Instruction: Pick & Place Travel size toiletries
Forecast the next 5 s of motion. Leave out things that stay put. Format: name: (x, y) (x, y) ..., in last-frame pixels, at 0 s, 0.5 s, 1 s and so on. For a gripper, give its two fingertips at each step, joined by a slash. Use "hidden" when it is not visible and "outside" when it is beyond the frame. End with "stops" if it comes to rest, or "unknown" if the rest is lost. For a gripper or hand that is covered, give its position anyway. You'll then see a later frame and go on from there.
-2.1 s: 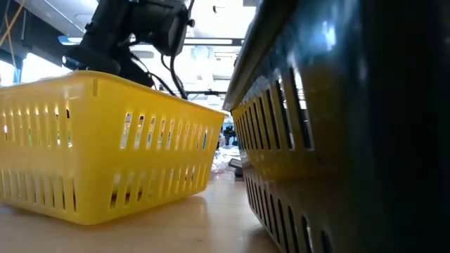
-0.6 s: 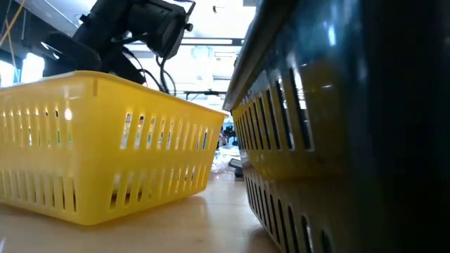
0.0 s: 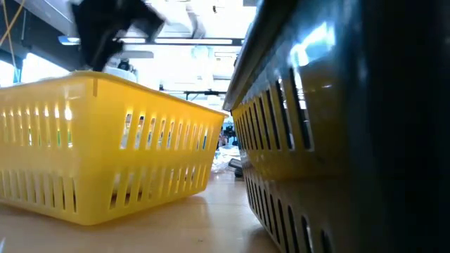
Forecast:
flat gray packaged case: (243, 167) (243, 167) (243, 167) (243, 167) (243, 166) (237, 166) (231, 166) stops
small black brush: (245, 174) (245, 174) (245, 174) (245, 174) (243, 173) (240, 171) (237, 169) (235, 156) (234, 129) (234, 102) (231, 84)
robot's left gripper: (91, 79)/(82, 69) (222, 63)/(225, 38) (234, 144)/(242, 133) (239, 158)/(247, 154) (242, 169)/(254, 163) (245, 171)/(255, 166) (243, 171)/(248, 172) (241, 171)/(245, 173) (248, 163)/(249, 164) (270, 111)/(270, 110) (287, 32)/(287, 28)
robot's right gripper: (391, 20)/(391, 20) (391, 17)/(391, 17) (392, 18)/(392, 18) (392, 18)/(392, 18) (392, 16)/(392, 16) (392, 16)/(392, 17) (392, 16)/(392, 17) (392, 17)/(392, 17) (393, 16)/(392, 16) (397, 14)/(397, 14) (396, 11)/(395, 11)

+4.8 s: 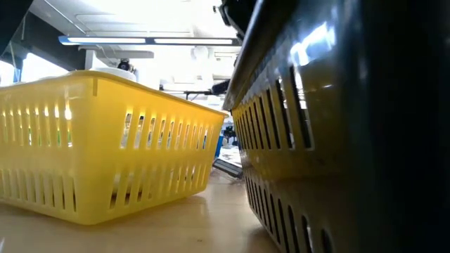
black plastic basket: (345, 130) (345, 130) (345, 130) (341, 129) (330, 126) stops
robot's left gripper: (281, 73)/(281, 71) outside outside outside (437, 91)/outside outside outside outside (111, 21)/(111, 21) (108, 30)/(108, 30) (109, 28)/(109, 28)
robot's right gripper: (395, 14)/(395, 14) (396, 8)/(396, 8) (396, 0)/(396, 0) outside outside outside (389, 2)/(389, 2) (368, 15)/(367, 15) (360, 29)/(360, 29) (295, 73)/(295, 73) (235, 84)/(235, 86)

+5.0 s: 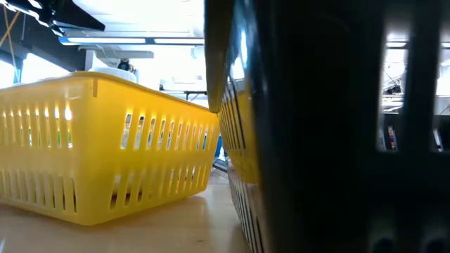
clear bag of cotton balls: (226, 157) (226, 157) (226, 157) (226, 157) hidden hidden (181, 108) (172, 60) (149, 68) (126, 76) (112, 80)
robot's right gripper: (235, 84)/(235, 86) (221, 149)/(217, 150) (224, 169)/(214, 153) (217, 189)/(203, 167) (210, 192)/(199, 174) (203, 182)/(202, 182) (196, 113)/(196, 113) (196, 41)/(196, 41) (174, 5)/(174, 5) (139, 42)/(139, 42) (137, 39)/(137, 39)

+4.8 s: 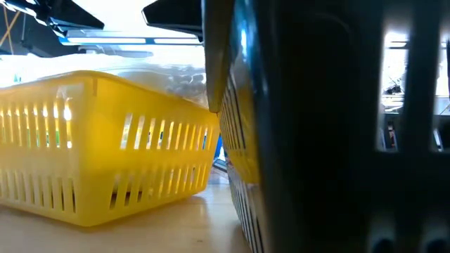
robot's left gripper: (108, 27)/(108, 27) (108, 26)/(108, 26) (107, 26)/(107, 26) (107, 26)/(107, 26) outside outside (152, 28)/(152, 28) (177, 63)/(177, 63) (261, 92)/(262, 91) (286, 133)/(304, 131) (287, 151)/(310, 148)
robot's right gripper: (138, 47)/(138, 47) outside outside (341, 28)/(341, 28) (342, 59)/(342, 59) (344, 55)/(344, 55) (344, 55)/(344, 55) (344, 59)/(344, 59) (344, 56)/(344, 56) (353, 49)/(353, 49) (354, 45)/(354, 45)

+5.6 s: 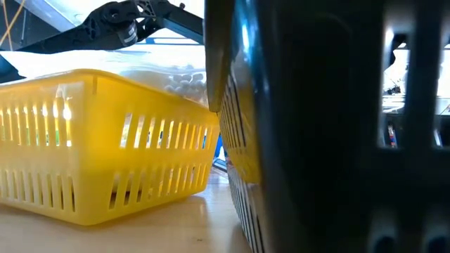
robot's left gripper: (281, 166)/(302, 165) (286, 166)/(296, 165) (295, 145)/(302, 144) (287, 60)/(292, 58) (244, 1)/outside outside (181, 9)/(183, 4) (176, 76)/(177, 73) (176, 132)/(178, 132) (184, 133)/(186, 133) (182, 118)/(186, 114)

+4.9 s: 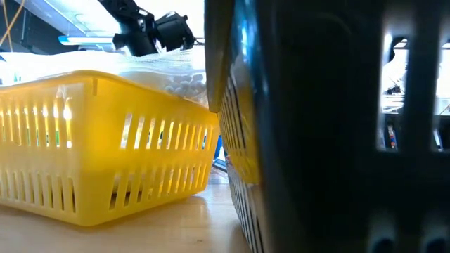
robot's left gripper: (181, 131)/(185, 129) (165, 10)/(165, 4) (131, 25)/(131, 25) (129, 62)/(129, 61) (125, 69)/(125, 69) (123, 72)/(123, 72) (123, 72)/(123, 72) (123, 73)/(123, 73) (123, 72)/(123, 72) (124, 69)/(124, 69) (127, 63)/(127, 63)
robot's right gripper: (359, 38)/(359, 38) (359, 38)/(359, 38) (349, 40)/(349, 40) (309, 71)/(309, 71) (310, 117)/(305, 119) (333, 200)/(322, 185) (321, 203)/(316, 187) (316, 192)/(316, 191) (295, 114)/(295, 114) (380, 62)/(380, 62) outside

